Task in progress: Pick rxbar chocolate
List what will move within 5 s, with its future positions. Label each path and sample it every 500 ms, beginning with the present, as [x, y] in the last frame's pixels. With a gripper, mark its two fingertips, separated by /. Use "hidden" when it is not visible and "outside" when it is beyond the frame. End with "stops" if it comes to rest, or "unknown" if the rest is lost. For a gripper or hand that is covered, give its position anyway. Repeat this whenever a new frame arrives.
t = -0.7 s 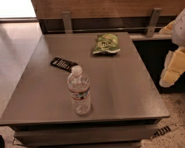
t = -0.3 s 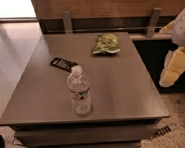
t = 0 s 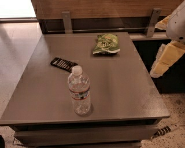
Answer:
black rxbar chocolate bar: [64, 65] [64, 65] [64, 65] [64, 65] [64, 65] [64, 65] [64, 65] [64, 65] [63, 65] [62, 65] [60, 67]
robot gripper: [154, 75]/[156, 26] [126, 61]/[136, 18] [108, 56]/[121, 16] [96, 56]/[109, 18] [87, 57]/[101, 21] [78, 65]/[92, 34] [68, 71]/[83, 43] [60, 76]/[75, 49] [57, 77]/[70, 53] [56, 76]/[65, 58] [56, 74]/[63, 61]

